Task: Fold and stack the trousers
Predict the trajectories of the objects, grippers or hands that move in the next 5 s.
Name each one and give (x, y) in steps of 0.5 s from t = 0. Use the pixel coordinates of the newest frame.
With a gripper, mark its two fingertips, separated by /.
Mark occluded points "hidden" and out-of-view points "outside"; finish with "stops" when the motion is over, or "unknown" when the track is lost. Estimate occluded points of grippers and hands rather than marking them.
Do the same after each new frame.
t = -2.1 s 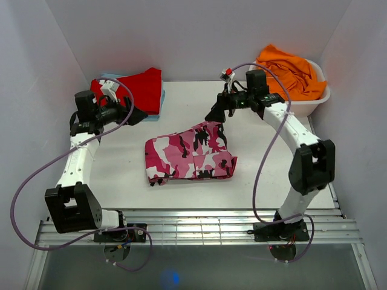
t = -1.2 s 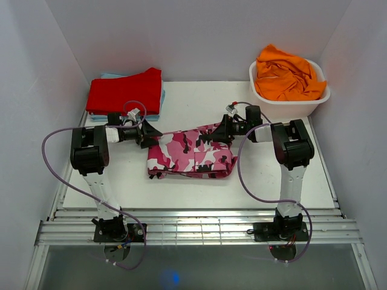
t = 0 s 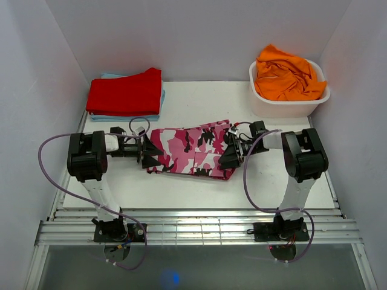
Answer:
robot's left gripper: (160, 163)/(163, 153) (144, 154)/(151, 147) (138, 157)/(144, 146) (137, 164)/(143, 151) (136, 170)/(143, 156) (143, 161)/(152, 147) (151, 164)/(158, 150) (157, 158)/(159, 154) (156, 159)/(156, 159) (155, 161)/(156, 161) (149, 155)/(150, 155)
robot's right gripper: (218, 161)/(220, 167) (197, 151)/(206, 135) (178, 172)/(178, 153) (171, 161)/(171, 159) (169, 158)/(169, 156) (169, 160)/(169, 158) (166, 157)/(167, 156) (165, 160)/(166, 158) (212, 148)/(222, 144) (217, 171)/(225, 180) (207, 162)/(209, 163)

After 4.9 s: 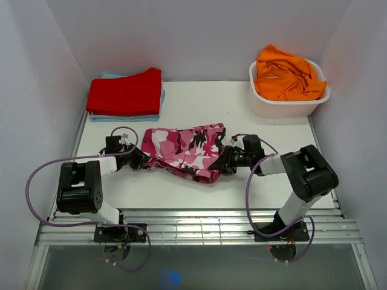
pink camouflage trousers: (185, 151) (177, 139) (181, 142) (184, 143) (186, 143) (187, 143) (178, 127) (146, 84) (128, 81) (122, 86) (121, 87)
robot's left gripper: (153, 160)/(154, 160) (144, 140)/(144, 140) (147, 140)/(147, 140) (148, 146)/(153, 143) (143, 154)/(152, 149) (160, 153)/(161, 152) (150, 133)/(151, 133) (112, 89)/(113, 89) (95, 93)/(96, 93) (92, 93)/(93, 93) (90, 98)/(97, 96)
robot's right gripper: (209, 167)/(211, 170) (204, 147)/(207, 147) (205, 144)/(208, 145) (215, 156)/(217, 157) (215, 157)/(217, 158) (214, 158)/(216, 159) (205, 137)/(207, 137) (169, 96)/(171, 95) (151, 101)/(153, 100) (148, 102)/(151, 101) (153, 99)/(166, 92)

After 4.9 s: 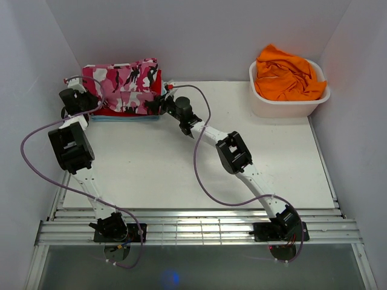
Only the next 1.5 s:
robot's left gripper: (95, 98)/(96, 98) (75, 86)/(90, 82) (67, 84)/(84, 81) (113, 138)/(127, 136)
robot's right gripper: (147, 103)/(154, 99) (166, 96)/(179, 91) (184, 89)/(195, 80) (248, 143)/(262, 138)

